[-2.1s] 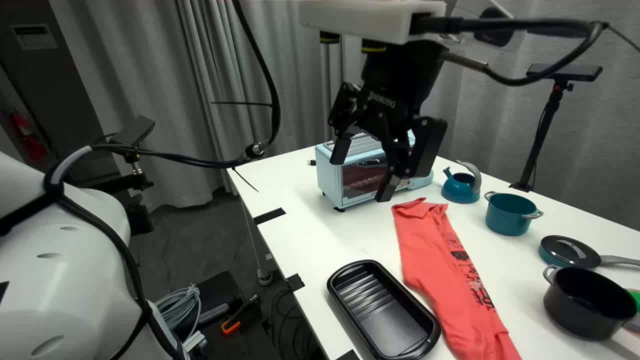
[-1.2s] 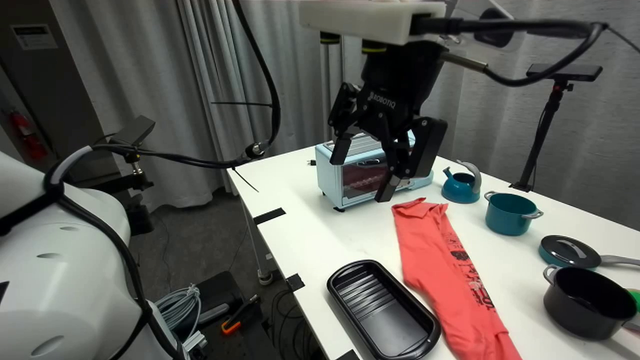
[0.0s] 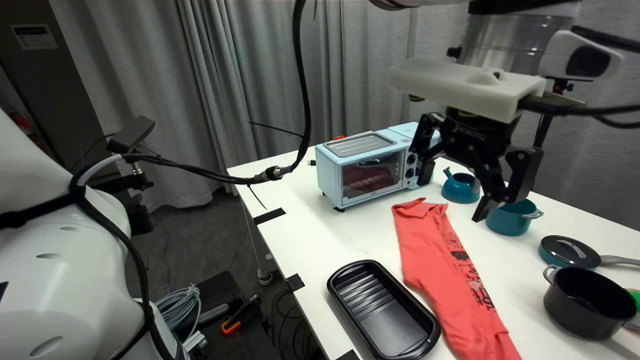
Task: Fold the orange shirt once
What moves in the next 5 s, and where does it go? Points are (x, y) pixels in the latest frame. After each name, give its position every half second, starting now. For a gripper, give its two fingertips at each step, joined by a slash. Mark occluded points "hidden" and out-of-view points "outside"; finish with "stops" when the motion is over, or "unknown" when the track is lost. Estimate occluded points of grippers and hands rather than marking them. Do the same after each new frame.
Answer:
gripper: (478, 220)/(426, 187) (512, 243)/(462, 206) (510, 242)/(460, 205) (514, 272)/(466, 229) (524, 334)/(478, 281) outside/(494, 311) outside/(493, 324) outside/(490, 339) outside/(488, 349) outside outside/(517, 357)

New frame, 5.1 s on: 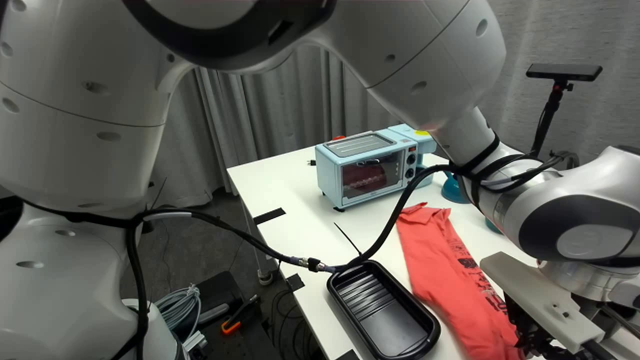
orange shirt: (461, 286) (463, 279) (464, 281) (474, 296) (482, 303) (477, 291) (471, 278) (462, 261) stops
gripper: (523, 359)/(520, 354) (533, 313)/(529, 309) (533, 309)/(529, 306) outside/(556, 359) outside (560, 301)/(556, 297) (496, 234)/(494, 232) (461, 203)/(459, 201) (462, 199)/(448, 187) (469, 200)/(444, 179) (464, 211)/(438, 188)

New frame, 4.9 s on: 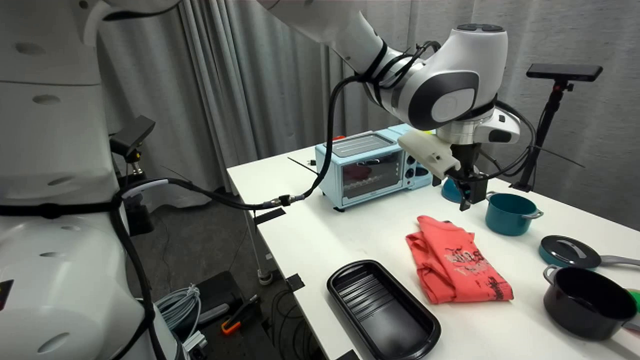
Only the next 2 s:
gripper: (464, 209)/(438, 186) (476, 225)/(444, 199) (497, 229)/(455, 201) stops

